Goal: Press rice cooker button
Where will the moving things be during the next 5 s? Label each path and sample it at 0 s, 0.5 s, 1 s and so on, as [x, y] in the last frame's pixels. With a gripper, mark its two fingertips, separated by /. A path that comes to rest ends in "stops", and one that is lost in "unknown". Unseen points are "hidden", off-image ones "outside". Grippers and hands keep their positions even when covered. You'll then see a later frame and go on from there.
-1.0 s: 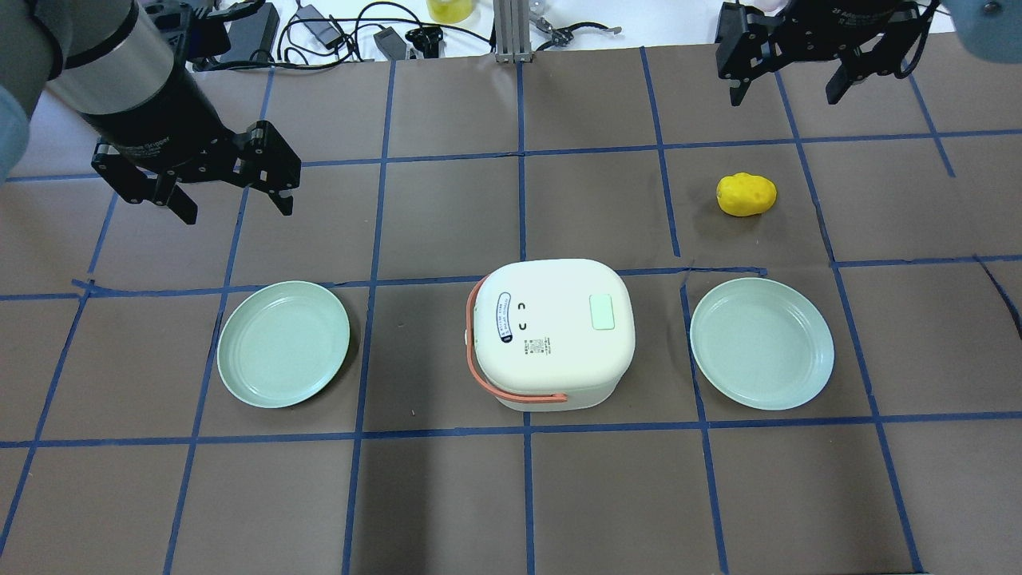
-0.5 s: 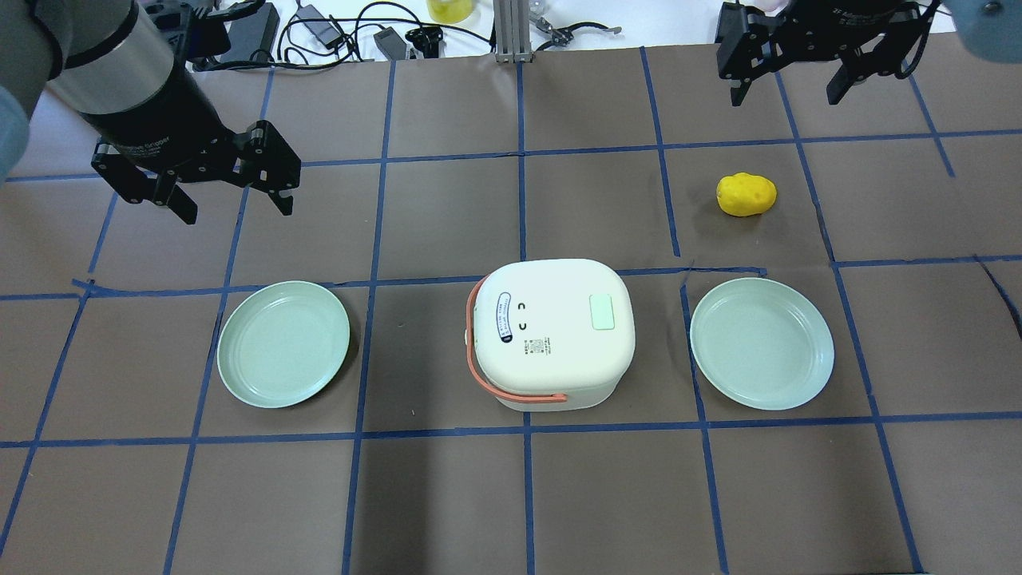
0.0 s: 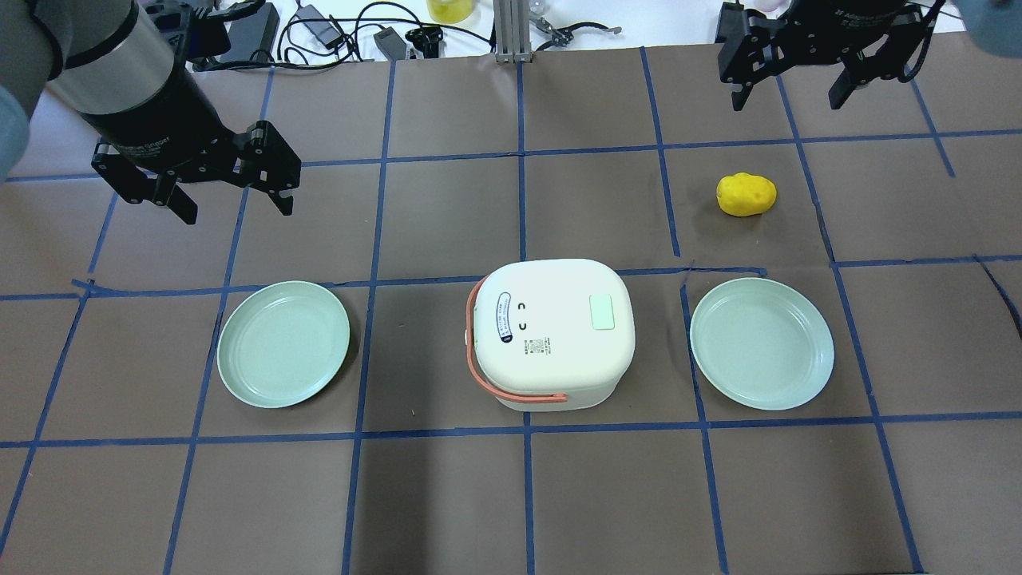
robot's right gripper: [739, 102]/[830, 101] [739, 104]/[829, 103] [744, 128]/[799, 128] [682, 211]/[684, 211] [621, 269]/[622, 269] [602, 314]/[602, 314] [601, 321]/[602, 321] [601, 319]/[602, 319] [603, 317]/[603, 317] [601, 315]/[605, 315] [599, 246]/[654, 248]

